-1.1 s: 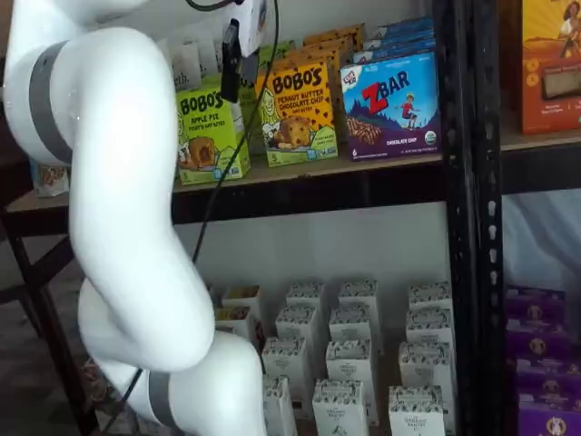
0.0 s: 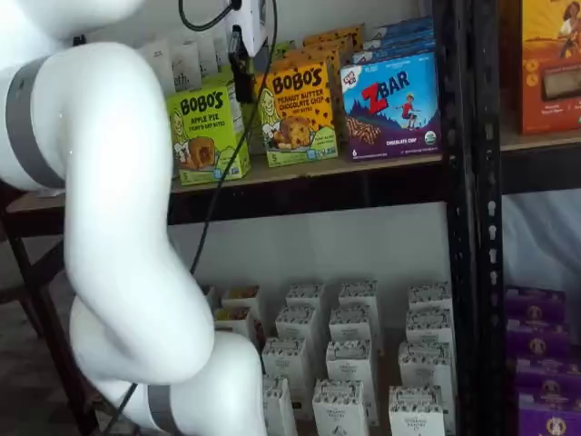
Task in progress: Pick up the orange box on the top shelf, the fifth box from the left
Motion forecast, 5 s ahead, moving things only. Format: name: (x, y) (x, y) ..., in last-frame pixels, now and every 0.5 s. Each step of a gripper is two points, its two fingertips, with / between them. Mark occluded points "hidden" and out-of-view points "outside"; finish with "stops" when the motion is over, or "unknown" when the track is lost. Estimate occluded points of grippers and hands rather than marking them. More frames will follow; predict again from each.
gripper: (247, 98)/(262, 70) (258, 90)/(270, 58) (263, 85)/(273, 49) (267, 81)/(276, 46) (274, 77)/(284, 48) (284, 77)/(294, 49) (301, 83)/(310, 56) (305, 91)/(313, 67) (306, 99)/(315, 76) (309, 103)/(316, 82) (310, 100)/(316, 84)

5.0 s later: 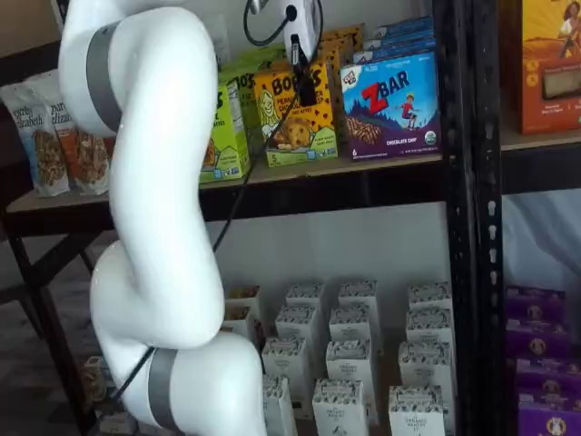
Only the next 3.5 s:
orange Bobo's peanut butter chocolate chip box: (297, 114) (297, 114) (297, 114) (295, 114) (287, 117) (271, 125) (255, 132) (245, 136)
gripper: (310, 100)/(316, 84) (310, 99)/(315, 83) (310, 97)/(315, 85) (310, 97)/(314, 87) (303, 95)/(307, 85) (283, 92)/(288, 81) (264, 110)/(270, 98) (259, 127)/(265, 114)

